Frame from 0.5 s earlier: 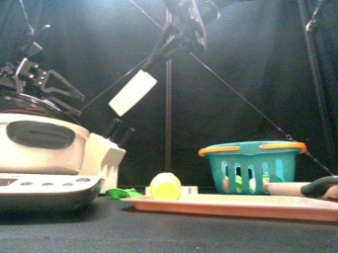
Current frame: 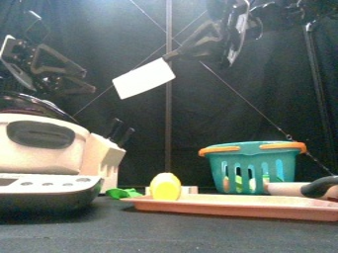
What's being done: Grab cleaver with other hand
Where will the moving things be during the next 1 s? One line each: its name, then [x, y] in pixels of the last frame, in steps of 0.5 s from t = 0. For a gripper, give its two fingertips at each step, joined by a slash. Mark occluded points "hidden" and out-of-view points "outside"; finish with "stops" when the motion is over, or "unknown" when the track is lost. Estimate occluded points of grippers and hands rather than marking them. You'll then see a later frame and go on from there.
white cleaver with black handle: [151, 76] [164, 74] [167, 75]
left gripper: [86, 73]/[95, 90] [118, 55]/[125, 78] [134, 73]/[132, 89]
right gripper: [178, 50]/[182, 53] [194, 52]/[197, 55] [196, 53]/[199, 57]

